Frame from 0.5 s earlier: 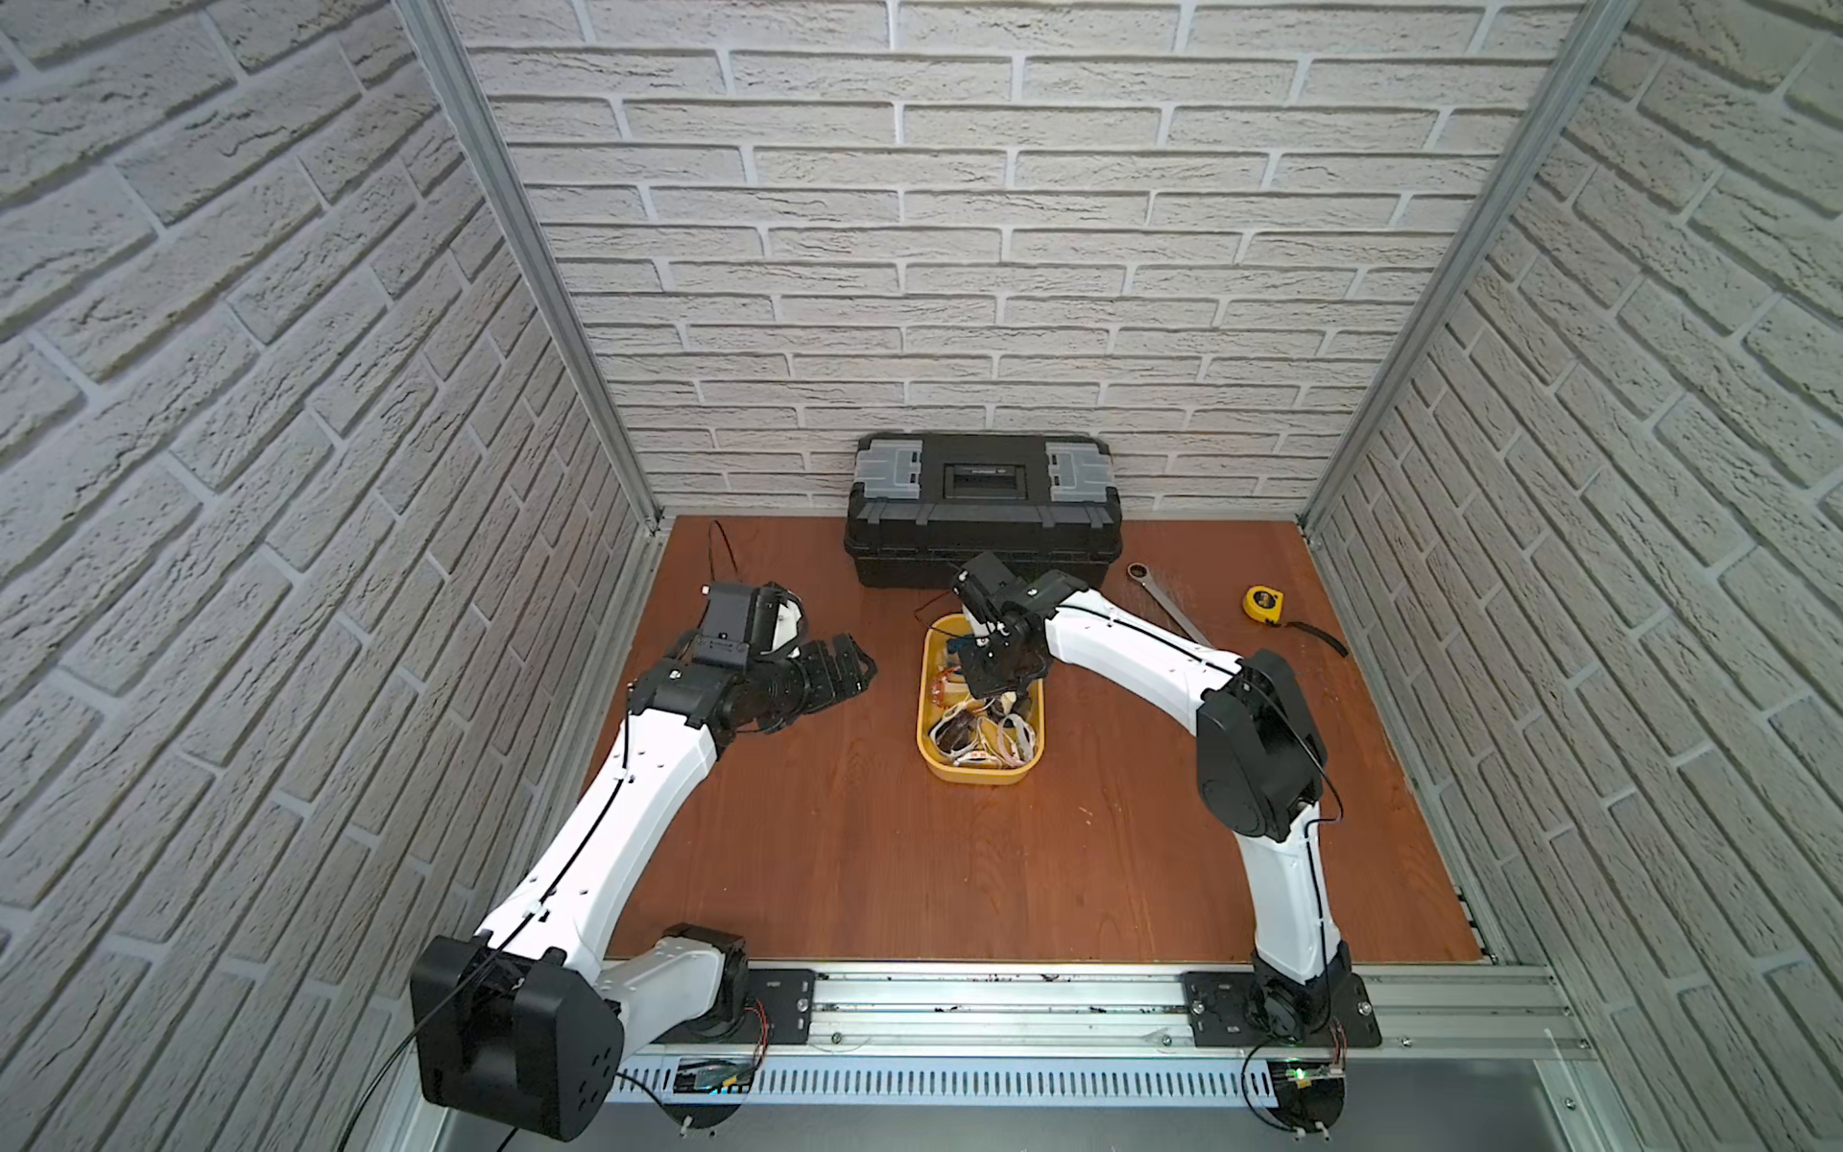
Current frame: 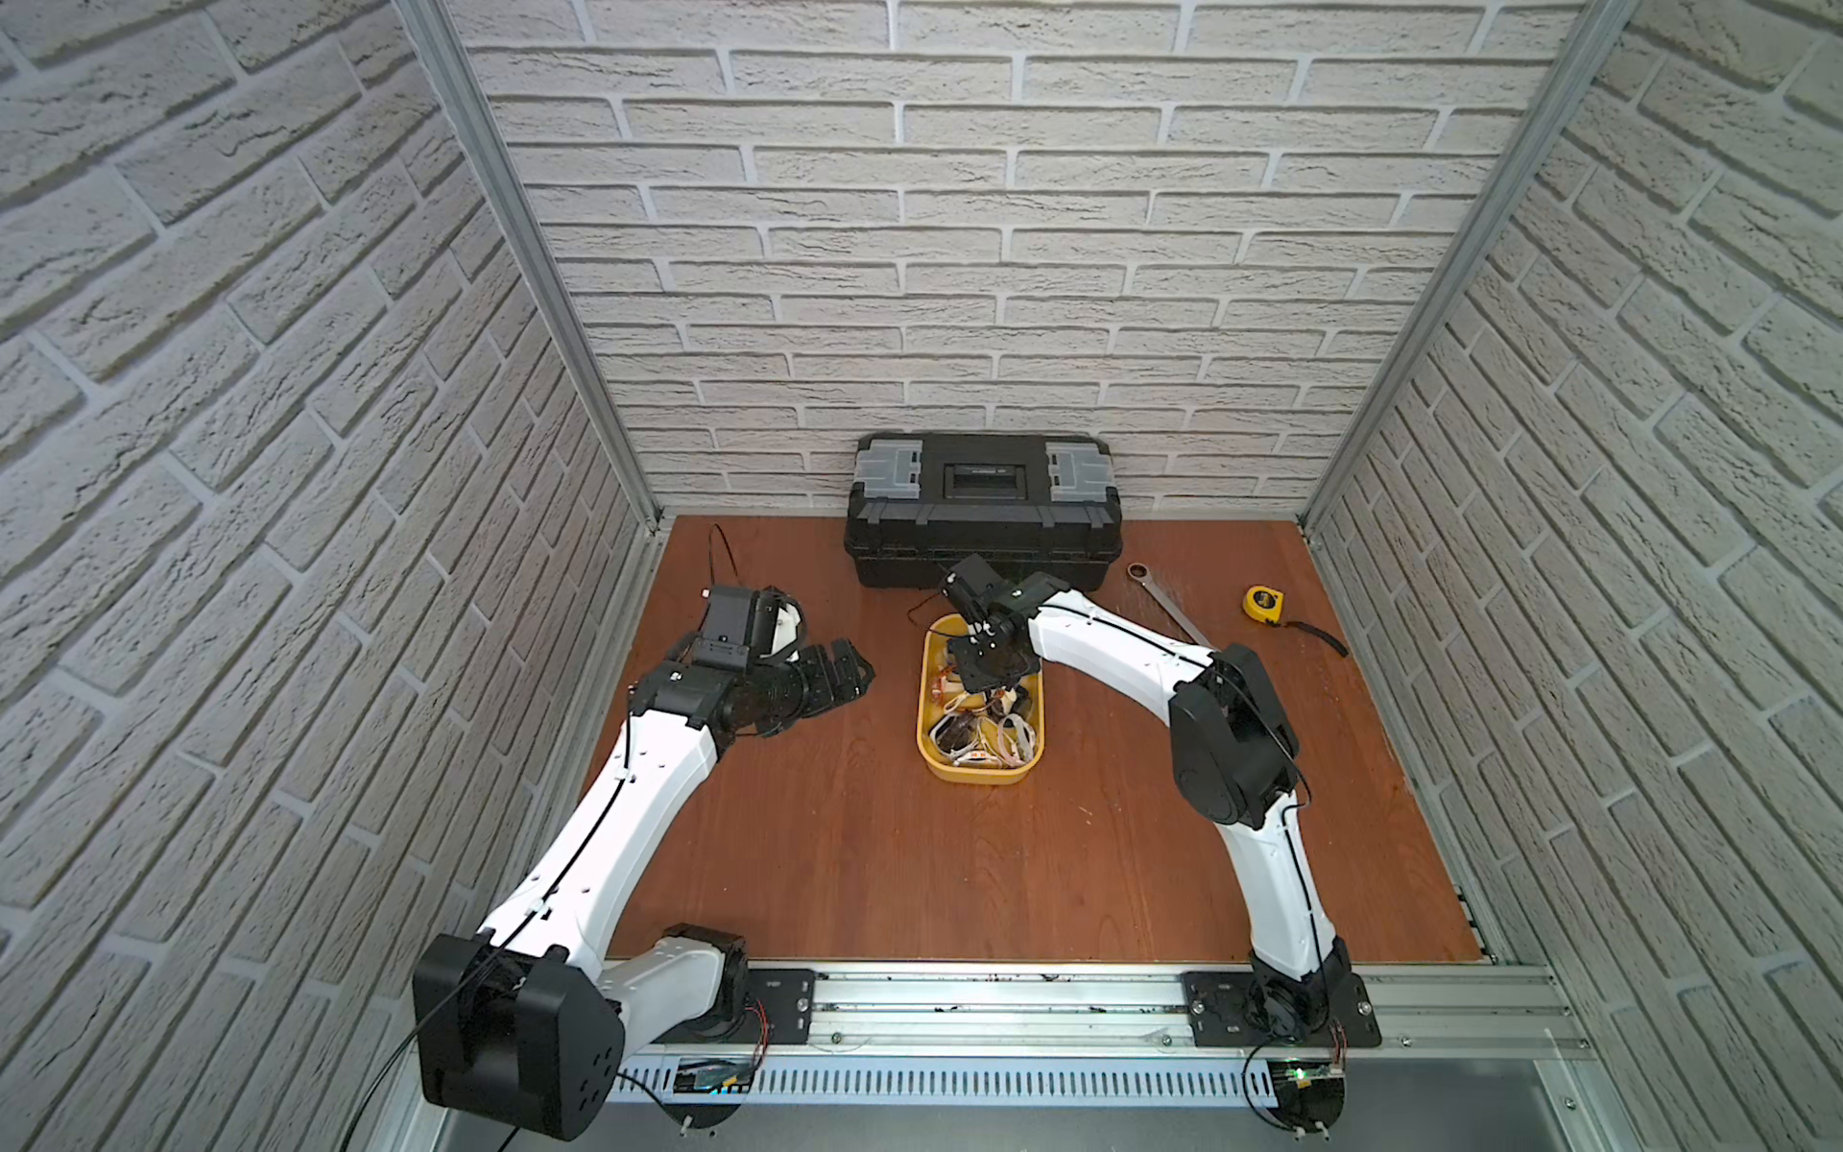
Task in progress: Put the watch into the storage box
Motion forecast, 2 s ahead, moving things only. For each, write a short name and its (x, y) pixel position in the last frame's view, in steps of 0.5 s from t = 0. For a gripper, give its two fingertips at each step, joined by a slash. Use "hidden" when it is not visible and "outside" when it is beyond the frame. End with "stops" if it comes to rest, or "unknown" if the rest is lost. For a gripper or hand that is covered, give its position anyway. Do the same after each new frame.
robot's left gripper: (810, 702)/(871, 674) (807, 702)/(868, 673) (760, 693)/(825, 666) (675, 709)/(748, 682) (684, 694)/(754, 683)
robot's right gripper: (983, 676)/(990, 674) (974, 657)/(997, 653) (1047, 634)/(1118, 623) (1198, 699)/(1279, 709) (1175, 690)/(1246, 690)

